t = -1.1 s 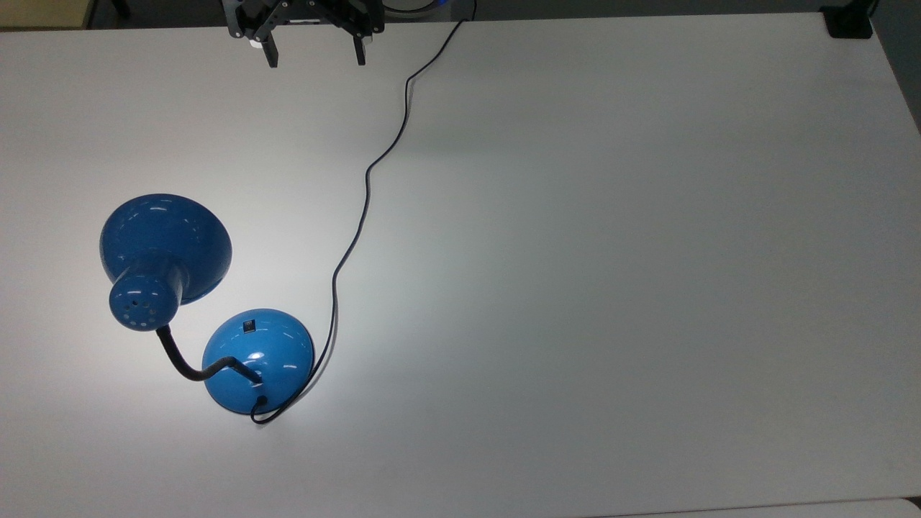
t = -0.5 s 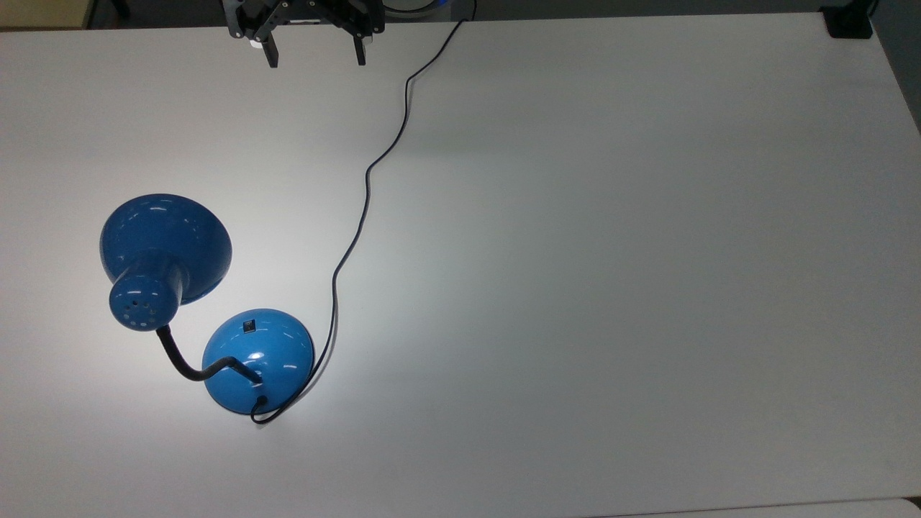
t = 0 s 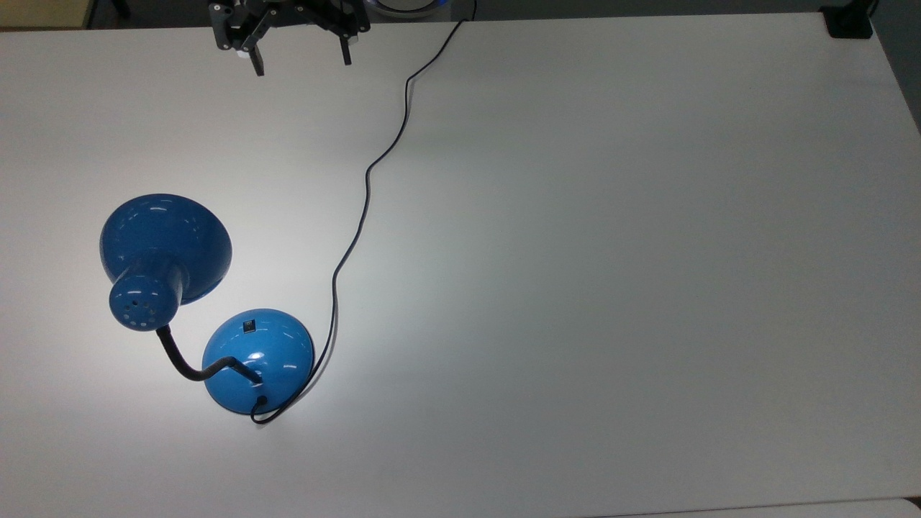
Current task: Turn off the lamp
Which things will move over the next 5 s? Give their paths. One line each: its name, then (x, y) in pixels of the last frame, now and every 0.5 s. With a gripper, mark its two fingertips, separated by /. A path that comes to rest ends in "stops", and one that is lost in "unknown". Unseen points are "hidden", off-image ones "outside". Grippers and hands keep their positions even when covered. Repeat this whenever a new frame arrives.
gripper: (261, 71)/(339, 60) (198, 172)/(259, 165) (224, 264)/(224, 264) (228, 305)/(229, 305) (239, 320)/(240, 320) (245, 323)/(246, 323) (252, 324)/(252, 324) (250, 324)/(250, 324) (247, 323)/(247, 323) (247, 317)/(247, 317) (243, 300)/(244, 300)

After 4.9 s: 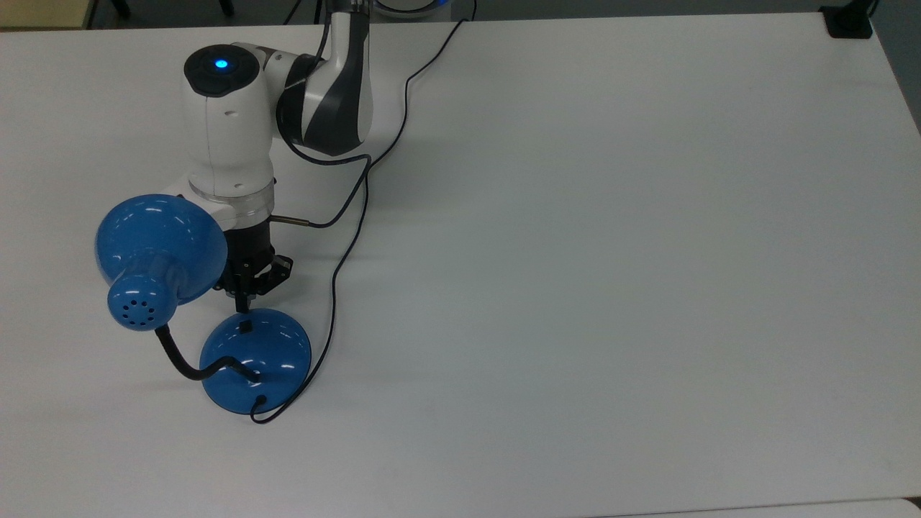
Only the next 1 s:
gripper: (245, 309)/(246, 309) (235, 224)/(242, 224) (233, 97)/(298, 100)

